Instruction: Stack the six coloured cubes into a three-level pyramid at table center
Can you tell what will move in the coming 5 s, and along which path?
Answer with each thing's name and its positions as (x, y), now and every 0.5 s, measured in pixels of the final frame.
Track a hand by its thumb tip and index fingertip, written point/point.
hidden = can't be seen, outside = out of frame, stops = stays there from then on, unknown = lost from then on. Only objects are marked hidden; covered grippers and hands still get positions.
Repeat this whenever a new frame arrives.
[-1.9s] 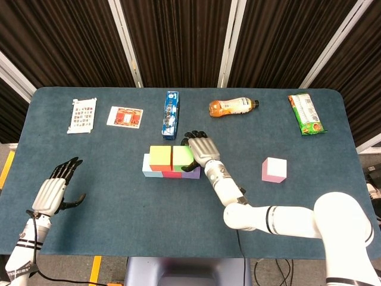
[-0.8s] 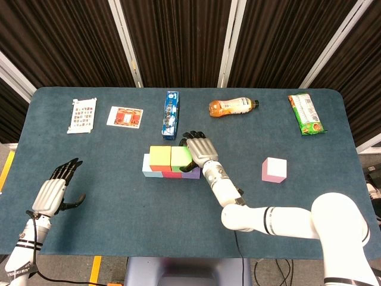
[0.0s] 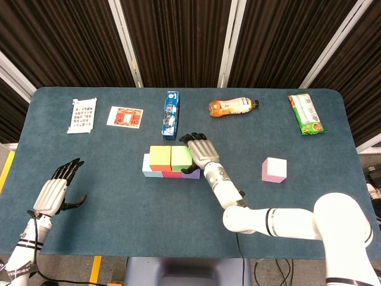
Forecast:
pink cube: (274, 170) (274, 170) (274, 170) (274, 170) (271, 167) (238, 155) (191, 150) (171, 149) (169, 150) stops
left robot hand: (86, 195)/(84, 161) (85, 189)/(84, 157) (86, 188)/(86, 157) (90, 193)/(90, 162) (90, 193)/(89, 162) (91, 193)/(92, 163) (93, 195)/(94, 164) (92, 196)/(93, 166) stops
right robot hand: (181, 170)/(179, 140) (233, 171)/(235, 137) (268, 176)/(271, 142) (273, 180)/(275, 154) (273, 176)/(276, 153) (241, 165)/(241, 139) (195, 159)/(193, 131) (173, 157)/(173, 129) (171, 159)/(172, 131) stops

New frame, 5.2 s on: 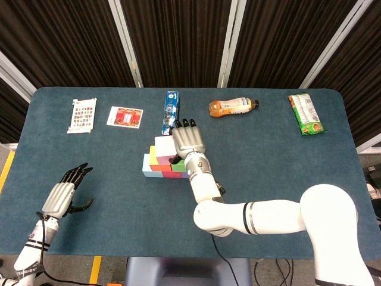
left robot hand: (93, 198)/(93, 168) (98, 196)/(100, 167) (109, 194)/(114, 167) (117, 198)/(124, 172) (130, 197)/(136, 170) (136, 196)/(142, 169) (141, 195)/(145, 167) (141, 196)/(145, 168) (135, 193)/(141, 166) (133, 189)/(139, 160) (141, 192)/(149, 163)
right robot hand: (169, 160)/(170, 132) (174, 160)/(175, 122) (209, 161)/(211, 125) (229, 164)/(224, 148) (212, 169)/(206, 157) (212, 172)/(205, 161) (208, 172)/(203, 160) (209, 172)/(203, 160) (213, 166)/(205, 155) (212, 163)/(202, 150) (208, 166)/(197, 153)

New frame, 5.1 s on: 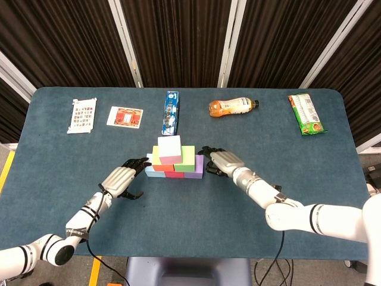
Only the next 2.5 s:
left robot hand: (143, 192)/(151, 164) (145, 192)/(153, 164) (144, 192)/(152, 164) (133, 190)/(141, 161) (91, 188)/(91, 156) (54, 203)/(46, 171)
right robot hand: (207, 166)/(196, 153) (204, 167)/(195, 153) (202, 167)/(194, 153) (215, 165)/(206, 150) (259, 162)/(252, 143) (303, 175)/(307, 146)

